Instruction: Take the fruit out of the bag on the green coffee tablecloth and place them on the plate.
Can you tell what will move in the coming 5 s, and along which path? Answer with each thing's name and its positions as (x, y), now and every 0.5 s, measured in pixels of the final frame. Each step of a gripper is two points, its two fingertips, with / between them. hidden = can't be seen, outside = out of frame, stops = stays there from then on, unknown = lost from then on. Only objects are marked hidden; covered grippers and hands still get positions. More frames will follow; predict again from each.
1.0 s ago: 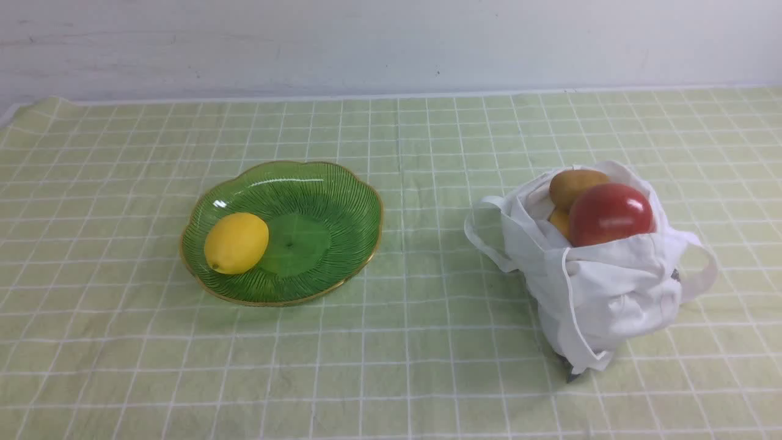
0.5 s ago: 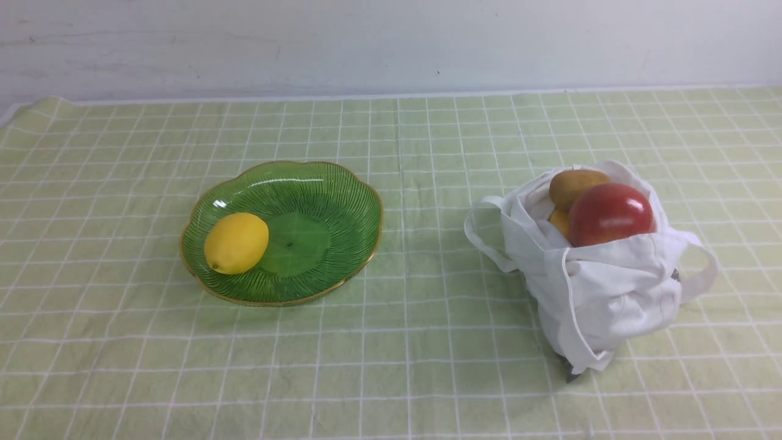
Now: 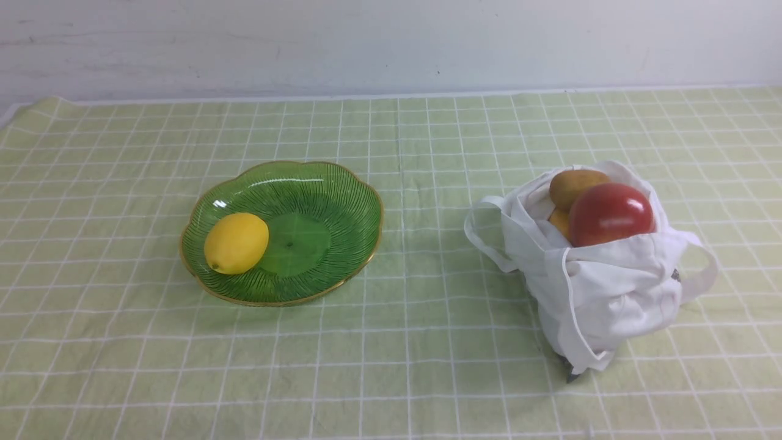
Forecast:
red apple: (610, 220) (610, 220) (610, 220) (610, 220) (608, 222) (605, 224) (601, 229) (609, 212) (591, 147) (386, 178) (312, 204)
robot's right gripper: outside outside outside outside (660, 157)/(718, 167) (589, 189)/(652, 191) (576, 209)/(632, 210) (580, 214)/(633, 214) (572, 113)/(628, 118) (382, 142)/(432, 140) (290, 190)/(336, 170)

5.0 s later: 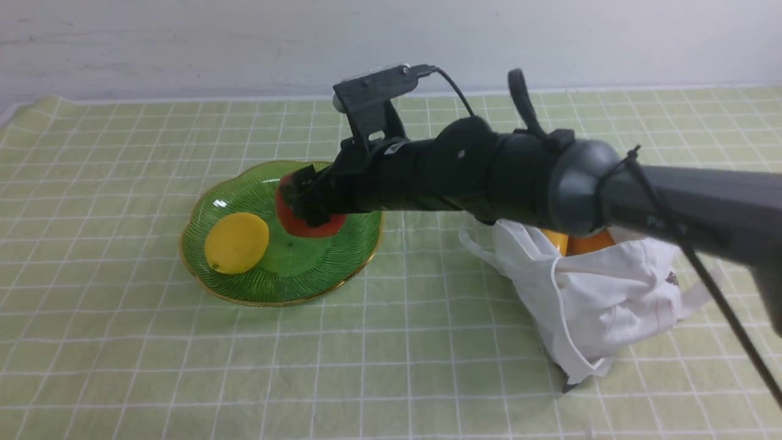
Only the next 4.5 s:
red apple: (312, 204) (319, 238) (292, 242) (308, 240) (291, 251) stops
robot's right gripper: (290, 190)/(336, 170) (296, 231)/(341, 209) (265, 210)/(315, 184) (434, 45)/(434, 45) outside outside outside outside outside outside

